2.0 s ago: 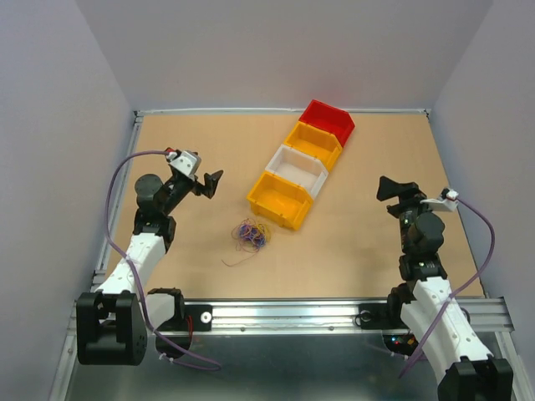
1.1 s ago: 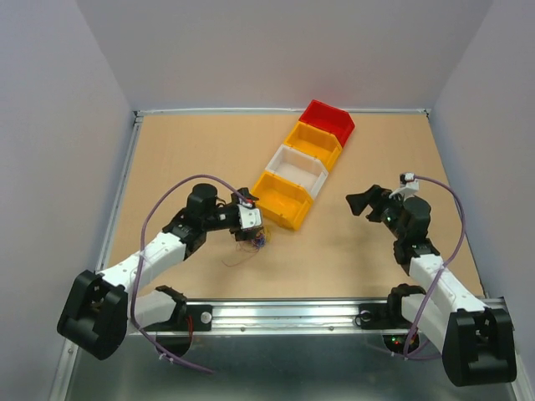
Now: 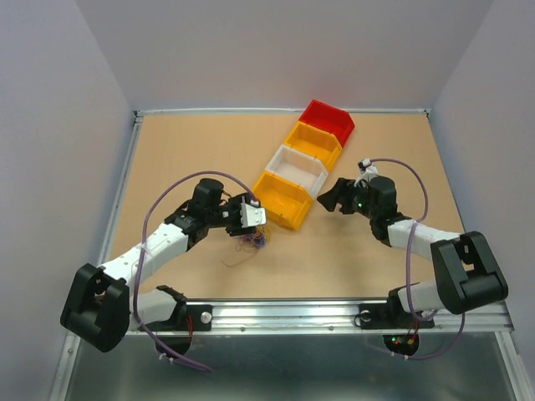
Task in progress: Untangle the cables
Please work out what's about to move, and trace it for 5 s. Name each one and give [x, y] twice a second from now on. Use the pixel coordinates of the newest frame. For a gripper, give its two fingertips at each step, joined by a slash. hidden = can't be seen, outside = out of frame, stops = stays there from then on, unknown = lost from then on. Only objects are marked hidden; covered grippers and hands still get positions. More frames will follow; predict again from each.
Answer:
row of joined yellow, white and red bins: [301, 165] [296, 157] [285, 150] stops
tangled multicoloured cable bundle: [251, 236] [251, 236] [251, 236] [251, 236] [252, 236] [252, 236] [252, 236] [249, 237] [271, 224] [274, 218] [271, 218]
thin yellow cable: [255, 233] [255, 233] [255, 233] [255, 233] [257, 233] [257, 233] [257, 233] [255, 234] [270, 221] [273, 214] [272, 208]
thin red cable: [245, 245] [245, 245] [245, 245] [245, 245] [246, 245] [246, 245] [246, 245] [242, 246] [278, 231] [277, 223] [269, 222]
robot's left gripper: [254, 207]/[255, 225] [254, 216]/[255, 233] [253, 217]/[254, 233] [249, 218]/[249, 234] [264, 227]/[264, 227] [296, 199]/[297, 212] [274, 217]/[275, 235] [272, 227]/[272, 227] [278, 212]/[278, 212] [279, 200]/[279, 200] [279, 194]/[279, 194]
robot's right gripper: [316, 198]/[332, 198] [297, 187]/[310, 188] [289, 166]/[305, 167] [306, 175]/[325, 172] [310, 190]/[329, 183] [307, 208]/[320, 194] [333, 190]/[353, 182] [334, 192]/[354, 184] [324, 202]/[340, 189] [289, 236]/[294, 216] [261, 221]/[268, 205]

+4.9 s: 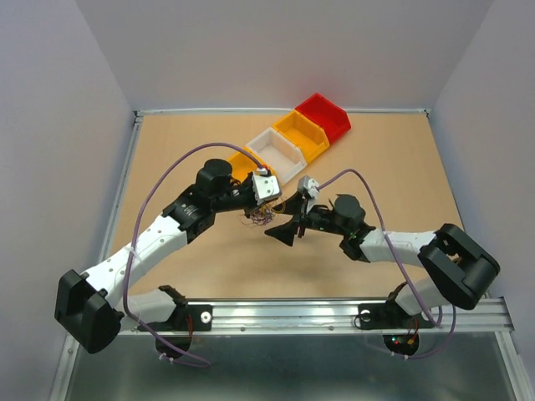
tangled multicoloured cable bundle: [262, 215] [293, 228] [308, 229] [303, 192] [336, 187] [306, 208] [182, 255] [176, 245] [175, 242] [179, 242] [245, 216]
thin yellow cable: [267, 210] [288, 203] [283, 178] [247, 137] [268, 136] [249, 157] [178, 183] [206, 180] [217, 181] [214, 176] [218, 153]
thin red cable: [261, 218] [292, 232] [301, 246] [291, 210] [337, 197] [315, 205] [201, 270] [175, 264] [166, 259] [166, 257] [225, 233]
robot's left gripper: [278, 197]/[278, 197] [282, 151]/[282, 151] [246, 116]/[246, 116] [155, 73]/[155, 73] [196, 90]/[196, 90] [169, 89]/[169, 89] [194, 89]/[194, 89] [245, 93]/[245, 93] [265, 98]/[265, 98] [253, 89]/[253, 89] [183, 82]/[183, 82]
robot's right gripper: [264, 229]/[270, 209] [262, 210]/[264, 206] [283, 200]/[283, 200] [315, 169]/[315, 169] [357, 173]/[362, 174] [377, 186]/[385, 193] [326, 191]/[345, 185] [263, 218]/[275, 196] [218, 208]/[232, 185] [188, 211]/[202, 192] [227, 172]/[237, 170]

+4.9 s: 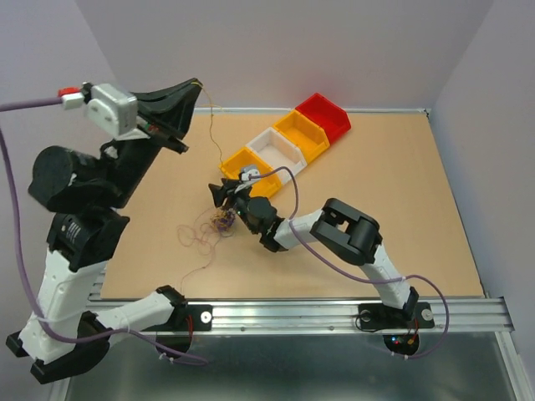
tangled multicoloured cable bundle: [218, 223] [351, 188] [368, 195] [373, 203] [371, 207] stops
thin yellow cable: [217, 159] [222, 129] [201, 117] [234, 115] [268, 132] [268, 143] [264, 145] [270, 150] [274, 155] [277, 159] [279, 161]
thin red cable: [199, 241] [330, 200] [350, 202] [358, 204] stops
robot's left gripper: [202, 79]/[202, 79] [99, 85]/[99, 85] [116, 76]/[116, 76] [228, 83]/[228, 83] [260, 89]/[260, 89] [260, 133]/[260, 133] [246, 122]/[246, 122] [265, 115]/[265, 115] [270, 127]/[270, 127] [279, 143]/[279, 143] [263, 136]/[279, 145]
robot's right gripper: [211, 182]/[222, 177] [348, 157]/[353, 160] [371, 169]/[381, 179] [352, 175]/[372, 178] [311, 164]/[324, 151] [271, 174]/[275, 155] [254, 168]/[263, 151] [285, 153]/[300, 146] [300, 151]/[316, 147] [304, 154]/[320, 151] [304, 162]/[320, 157]

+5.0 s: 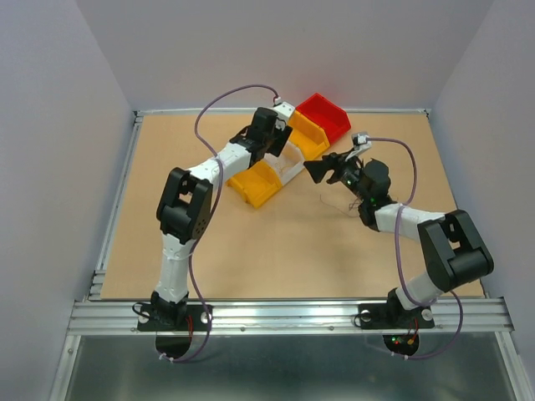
tangled multicoloured cable bundle: [371, 207] [371, 207] [371, 207] [371, 207] [371, 207] [371, 207] [371, 207] [371, 207] [371, 207] [367, 199] [363, 190]
thin red cable: [357, 206] [357, 206] [357, 206] [357, 206] [357, 206] [357, 206] [357, 206] [357, 206] [357, 206] [356, 195] [355, 185]
robot's left gripper: [263, 135]/[279, 145] [241, 124]/[268, 133] [242, 132]/[267, 139] [242, 130]/[267, 137] [243, 131]/[267, 139] [241, 137]/[264, 143] [234, 135]/[257, 139] [238, 134]/[259, 139] [244, 138]/[264, 145] [256, 142]/[276, 153] [287, 160]/[302, 180]
robot's right gripper: [304, 162]/[320, 157] [285, 170]/[297, 165] [281, 163]/[282, 163] [279, 158]/[279, 158] [281, 168]/[281, 168] [278, 161]/[278, 161] [277, 162]/[284, 160] [279, 154]/[298, 150] [346, 165]/[374, 173] [364, 188]/[384, 196] [372, 178]/[372, 178]

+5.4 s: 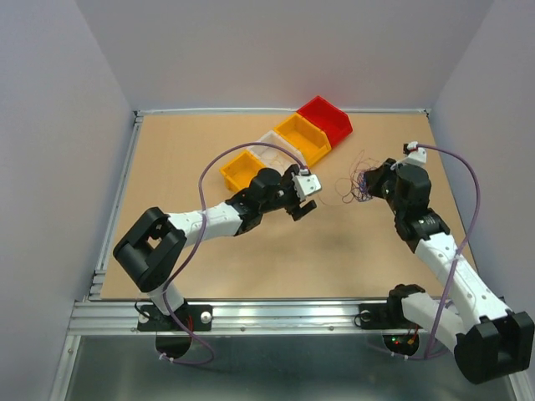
tangled multicoloured cable bundle: [360, 183] [349, 171] [339, 171] [347, 173] [360, 195] [369, 214] [362, 215] [357, 215] [352, 219] [341, 228] [335, 231]
thin red cable: [354, 177] [346, 164] [336, 160] [341, 160] [345, 182] [345, 197] [327, 189] [322, 184] [327, 188] [327, 199] [322, 203]
robot's left gripper: [305, 181]/[315, 204] [306, 183]/[316, 207] [307, 178]/[317, 199] [307, 183]/[307, 183] [307, 179]/[307, 179] [303, 174]/[303, 174] [261, 144]/[261, 144] [249, 135]/[249, 135] [280, 157]/[280, 157] [310, 186]/[311, 189] [316, 193]/[318, 203]
robot's right gripper: [367, 172]/[367, 172] [351, 160]/[351, 160] [341, 161]/[341, 161] [362, 150]/[362, 150] [374, 168]/[399, 168] [320, 191]/[334, 175] [303, 195]/[314, 182] [303, 185]/[303, 185] [307, 165]/[307, 165] [316, 155]/[316, 155] [315, 154]/[315, 154]

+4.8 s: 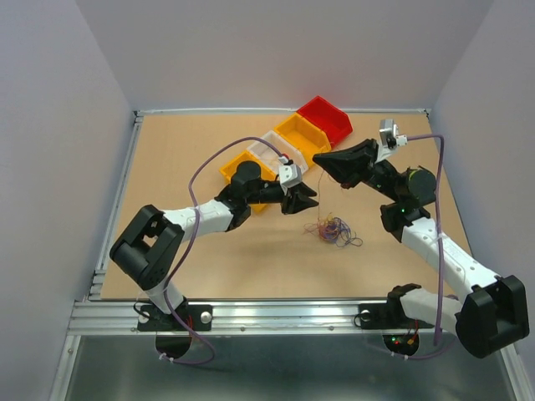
tangled multicoloured cable bundle: [335, 231] [335, 231] [335, 230] [334, 229] [326, 228] [318, 227] [308, 221] [301, 218] [300, 218] [300, 219] [328, 213]
thin red cable: [323, 203] [323, 203] [325, 202] [320, 197] [310, 180] [299, 163] [260, 130] [207, 98] [172, 106] [186, 119] [207, 119]
robot's left gripper: [316, 193]/[318, 202] [317, 194]/[319, 208] [324, 207]/[324, 208] [320, 195]/[320, 195] [314, 150]/[314, 150] [302, 97]/[302, 97] [201, 13]/[201, 13] [135, 5]/[135, 5] [119, 3]/[119, 3] [136, 7]/[136, 7] [184, 24]/[184, 24]
robot's right gripper: [314, 155]/[314, 155] [315, 154]/[315, 154] [315, 156]/[315, 156] [308, 171]/[314, 152] [298, 185]/[303, 169] [287, 190]/[290, 180] [283, 186]/[284, 184] [287, 182]/[288, 181] [306, 178]/[310, 177] [288, 205]/[305, 197] [329, 200]/[330, 200]

